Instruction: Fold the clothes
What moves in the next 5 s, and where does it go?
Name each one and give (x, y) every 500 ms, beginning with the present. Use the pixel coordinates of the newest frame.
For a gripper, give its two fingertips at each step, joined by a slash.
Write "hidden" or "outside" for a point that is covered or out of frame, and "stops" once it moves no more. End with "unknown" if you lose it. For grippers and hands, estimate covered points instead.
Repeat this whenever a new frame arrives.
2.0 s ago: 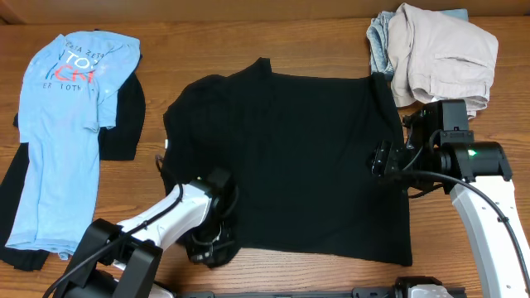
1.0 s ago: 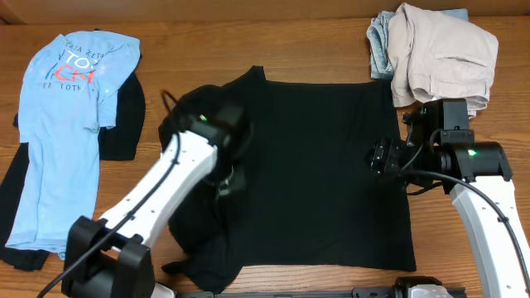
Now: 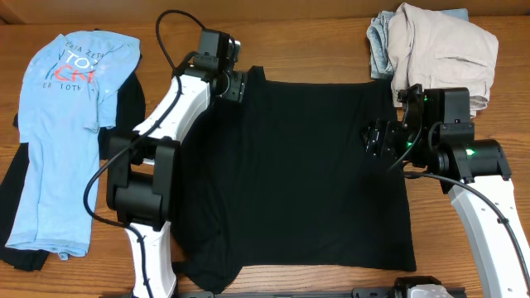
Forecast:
black t-shirt: (285, 175) (285, 175) (287, 179) (287, 179) (287, 179) (287, 179) (287, 179) (287, 179) (287, 177) (284, 168) (278, 160)
robot's left gripper: (216, 80)/(240, 85) (223, 112)/(243, 118) (222, 143)/(245, 150) (230, 48)/(261, 56) (217, 62)/(244, 73) (227, 78)/(251, 89) (240, 83)/(262, 95) (248, 83)/(260, 90) (247, 82)/(247, 82) (229, 43)/(229, 43) (226, 50)/(226, 50)
robot's right gripper: (361, 133)/(392, 138) (361, 133)/(393, 138) (360, 135)/(393, 140) (360, 132)/(393, 137) (360, 132)/(393, 137) (361, 133)/(393, 138) (361, 133)/(393, 138) (359, 132)/(391, 137) (373, 104)/(385, 105) (378, 70)/(390, 71) (363, 86)/(379, 88)

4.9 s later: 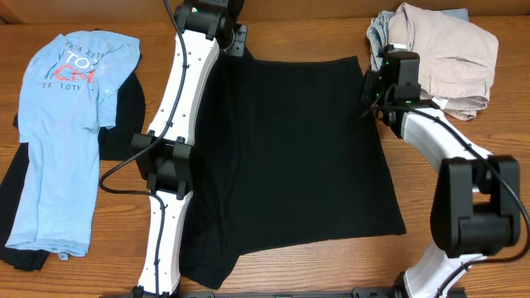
black t-shirt: (280, 157) (275, 166) (275, 168) (275, 168) (275, 168) (275, 168) (274, 166) (272, 163) (270, 161) stops
robot's left gripper: (225, 43)/(226, 43) (235, 97)/(235, 97) (245, 133)/(252, 134) (236, 88)/(261, 90) (238, 89)/(261, 92) (242, 102)/(256, 104) (242, 99)/(246, 99) (238, 87)/(238, 87) (207, 60)/(207, 60) (176, 34)/(176, 34) (176, 39)/(176, 39)
robot's right gripper: (365, 80)/(379, 82) (362, 102)/(380, 105) (373, 101)/(392, 106) (372, 101)/(393, 107) (372, 102)/(393, 109) (371, 104)/(393, 110) (371, 105)/(393, 112) (371, 105)/(393, 112) (360, 75)/(386, 79) (353, 39)/(380, 42) (330, 55)/(353, 56)

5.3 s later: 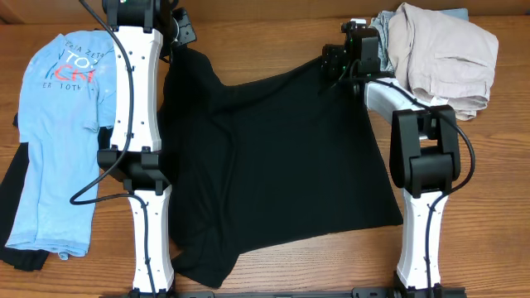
black t-shirt: (268, 158) (268, 158) (268, 158) (271, 160) (273, 161) (275, 167) (275, 173) (272, 179) (271, 183) stops
robot's left gripper: (177, 45)/(177, 45) (177, 45)/(177, 45) (175, 45)/(176, 45) (169, 43)/(169, 43) (161, 56)/(161, 56) (187, 73)/(187, 73) (180, 94)/(181, 94) (175, 109)/(175, 109) (188, 137)/(188, 137) (182, 153)/(194, 152) (171, 109)/(195, 109)
robot's right gripper: (326, 49)/(349, 50) (327, 49)/(350, 50) (342, 55)/(343, 55) (375, 55)/(375, 55) (384, 72)/(386, 73) (390, 93)/(390, 93) (394, 104)/(394, 104) (400, 123)/(400, 123) (391, 152)/(391, 152) (384, 160)/(392, 162) (377, 126)/(399, 134)

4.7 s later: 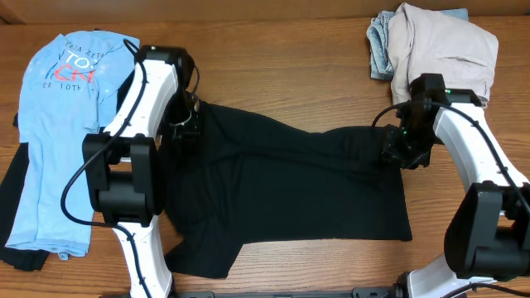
black t-shirt: (272, 184) (272, 184) (272, 184) (272, 184) (275, 176) (283, 169) stops
robot's left gripper: (181, 150)/(193, 150) (172, 95)/(198, 96) (176, 91)/(201, 91) (176, 90)/(201, 90) (177, 89)/(200, 89) (178, 87)/(200, 88) (160, 65)/(187, 63) (172, 152)/(191, 148) (219, 225)/(238, 226) (233, 253)/(253, 258) (226, 257)/(255, 262)
robot's right gripper: (380, 159)/(391, 164) (377, 118)/(399, 126) (386, 134)/(402, 140) (388, 137)/(391, 138) (394, 111)/(395, 111) (385, 88)/(416, 100) (408, 86)/(449, 105) (439, 134)/(484, 165) (431, 134)/(477, 163) (425, 139)/(472, 163) (425, 139)/(472, 163)

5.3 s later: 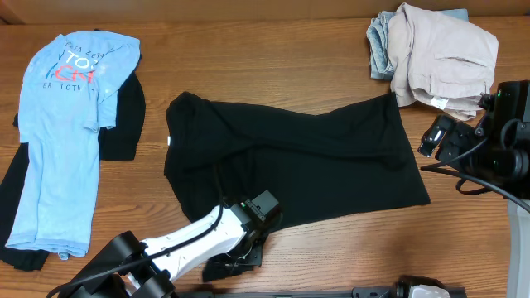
black t-shirt: (284, 168) (286, 160) (285, 155) (284, 155) (284, 155) (284, 155) (284, 157) (274, 151) (267, 147) stops
robot's left gripper: (234, 263)/(245, 263) (225, 244)/(225, 244) (209, 161)/(210, 161) (207, 160)/(208, 160) (207, 160)/(207, 160) (206, 162)/(207, 162) (203, 168)/(203, 168) (194, 162)/(194, 162) (198, 131)/(200, 131) (187, 124)/(224, 126) (161, 94)/(204, 95)
robot's right gripper: (425, 139)/(472, 162) (423, 140)/(464, 161) (382, 175)/(418, 192) (366, 203)/(393, 224) (377, 203)/(397, 219) (385, 211)/(387, 213) (392, 208)/(392, 209) (397, 174)/(397, 174) (400, 139)/(400, 139) (373, 135)/(408, 150) (372, 142)/(407, 154)

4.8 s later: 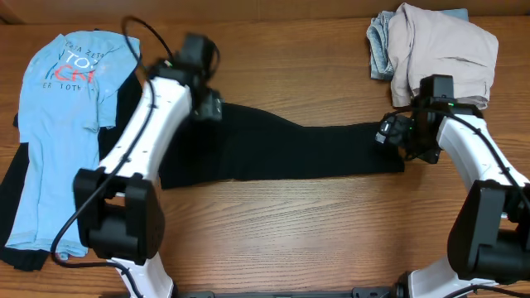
black t-shirt: (267, 147) (267, 148) (267, 149) (304, 150) (286, 149) (278, 149) stops
robot's left gripper: (164, 107)/(205, 107) (161, 92)/(204, 96) (155, 96)/(199, 99) (150, 97)/(194, 100) (151, 95)/(195, 98) (154, 94)/(197, 97) (178, 103)/(217, 109) (201, 128)/(233, 136) (204, 133)/(234, 143) (195, 138)/(227, 146) (227, 141)/(250, 150)
robot's right gripper: (379, 137)/(414, 151) (370, 144)/(403, 153) (384, 155)/(384, 155) (429, 142)/(429, 142) (358, 136)/(359, 136) (289, 136)/(309, 134) (320, 135)/(345, 139) (349, 134)/(378, 141) stops

